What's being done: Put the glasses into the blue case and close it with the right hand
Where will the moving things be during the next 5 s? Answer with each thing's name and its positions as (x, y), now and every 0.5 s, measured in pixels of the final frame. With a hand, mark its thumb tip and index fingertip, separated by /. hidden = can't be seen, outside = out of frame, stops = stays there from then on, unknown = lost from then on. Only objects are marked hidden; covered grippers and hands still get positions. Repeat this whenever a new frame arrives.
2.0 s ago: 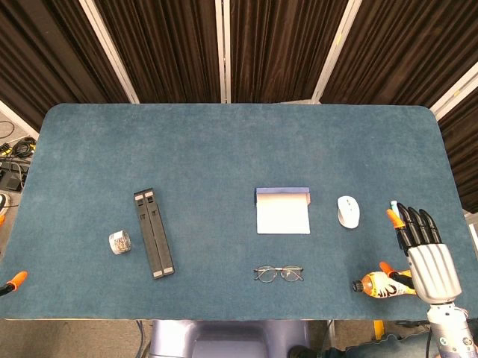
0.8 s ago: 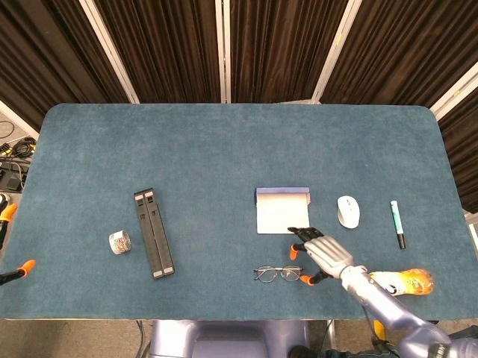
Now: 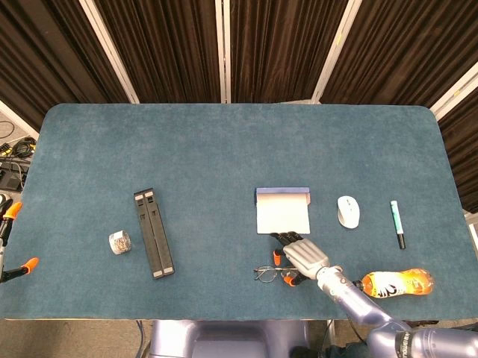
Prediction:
wire-framed glasses: (279, 274) (279, 274) (279, 274) (278, 272) (277, 265) (276, 236) (282, 211) (284, 203) stops
left robot hand: (37, 259)/(20, 203) (37, 258)/(19, 202) (37, 258)/(20, 201) (37, 258)/(20, 201) (37, 258)/(21, 201) (34, 256)/(16, 200) (29, 253)/(7, 197) stops
right robot hand: (285, 278)/(277, 264) (279, 277)/(273, 266) (279, 275)/(276, 268) (280, 271)/(278, 268) (278, 266)/(278, 263) (276, 235)/(276, 232) (281, 213)/(281, 210) (285, 203)/(283, 200) (285, 208)/(283, 178) (285, 211)/(283, 167) (285, 203)/(284, 161)

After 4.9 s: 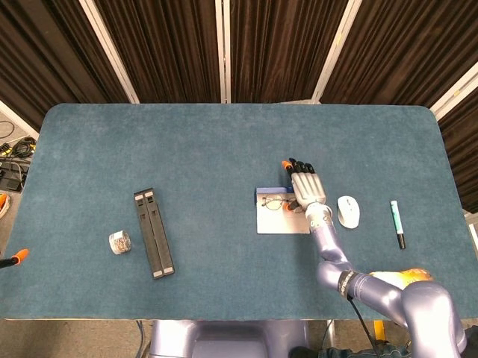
left robot hand: (28, 250)/(5, 195) (28, 249)/(5, 195) (29, 250)/(8, 195) (33, 252)/(14, 196) (35, 252)/(17, 197) stops
right robot hand: (285, 204)/(283, 162) (286, 197)/(286, 155) (287, 201)/(283, 158) (288, 226)/(273, 184) (287, 237)/(268, 196) (286, 236)/(267, 196) (286, 235)/(269, 196) (286, 234)/(270, 199) (285, 234)/(273, 205) (284, 231)/(273, 209) (284, 225)/(275, 211)

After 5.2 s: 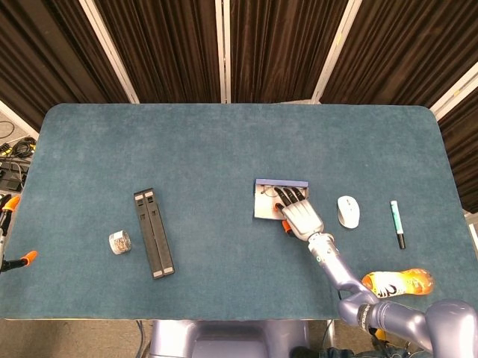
wire-framed glasses: (282, 192) (282, 192) (276, 220) (277, 230) hidden hidden hidden hidden hidden hidden hidden
blue glasses case: (281, 200) (281, 198) (276, 219) (276, 228) (273, 229) (273, 229) (273, 229) (275, 228) stops
right robot hand: (284, 222)/(276, 211) (285, 216)/(279, 210) (288, 224)/(283, 220) (286, 230)/(282, 227) (279, 227)/(271, 219) (277, 226)/(257, 196) (281, 239)/(256, 206) (281, 245)/(257, 220) (279, 243)/(258, 226) (293, 238)/(266, 208) (332, 236)/(317, 187)

